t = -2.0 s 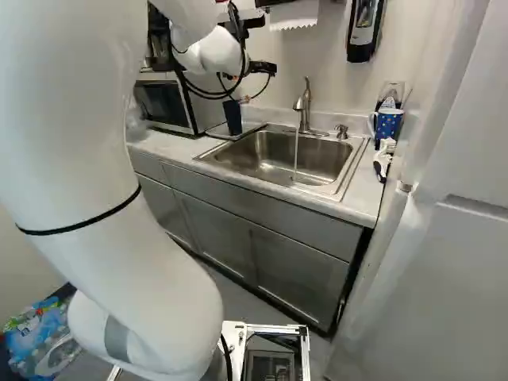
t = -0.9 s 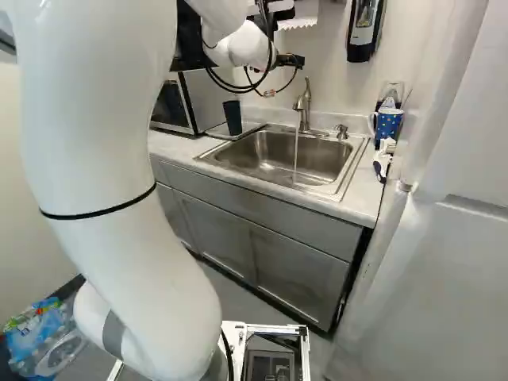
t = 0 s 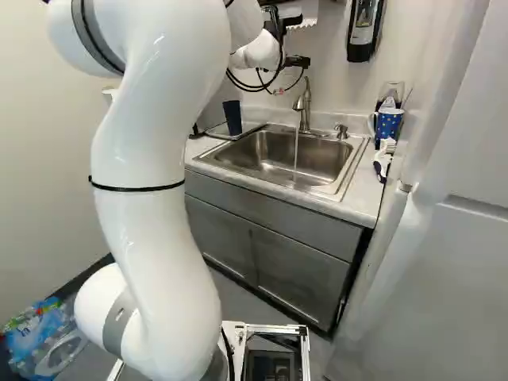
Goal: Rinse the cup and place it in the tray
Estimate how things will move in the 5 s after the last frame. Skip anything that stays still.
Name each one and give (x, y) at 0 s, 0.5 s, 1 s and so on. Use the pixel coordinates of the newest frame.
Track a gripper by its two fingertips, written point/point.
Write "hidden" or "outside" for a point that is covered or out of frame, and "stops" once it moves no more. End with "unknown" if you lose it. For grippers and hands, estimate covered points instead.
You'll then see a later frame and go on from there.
black robot gripper: (266, 71)/(307, 67) (269, 75)/(310, 73) (271, 75)/(310, 74) (271, 76)/(310, 74) (271, 77)/(309, 75) (270, 79)/(308, 77) (268, 81)/(307, 79) stops

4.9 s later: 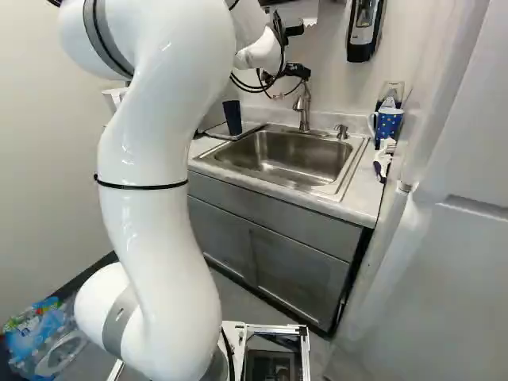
black robot gripper: (268, 81)/(307, 79) (259, 82)/(299, 80) (251, 85)/(290, 82) (249, 91)/(287, 89) (250, 101)/(288, 100) (251, 111)/(290, 111) (257, 118)/(297, 119) (260, 121)/(301, 122) stops

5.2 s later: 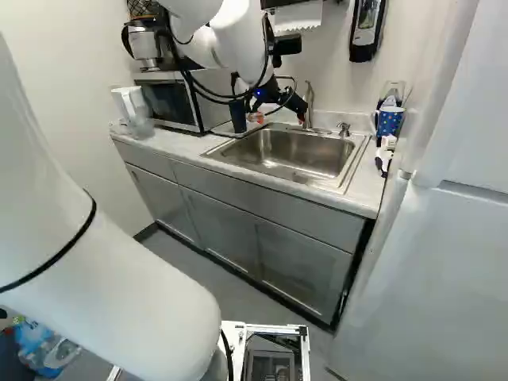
metal faucet handle: (310, 88) (313, 87) (316, 86) (319, 85) (323, 84) (325, 82) stops
black robot gripper: (260, 121)/(301, 122) (260, 121)/(301, 122) (260, 121)/(301, 122) (260, 121)/(301, 122) (260, 121)/(302, 121) (260, 120)/(302, 121) (260, 120)/(302, 121) (258, 123)/(299, 124) (254, 129)/(294, 130) (247, 138)/(287, 139) (238, 148)/(278, 150)

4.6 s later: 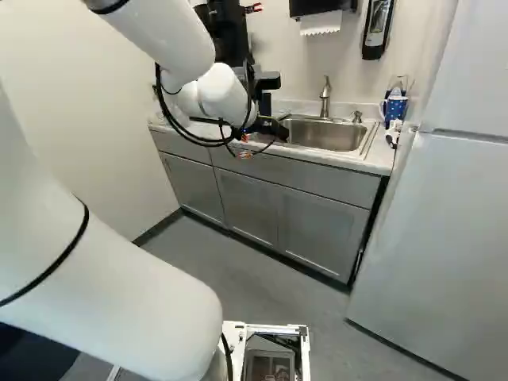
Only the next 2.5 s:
black robot gripper: (245, 140)/(285, 141) (236, 151)/(276, 153) (227, 162)/(267, 165) (218, 173)/(259, 176) (214, 181)/(255, 183) (212, 186)/(254, 186)

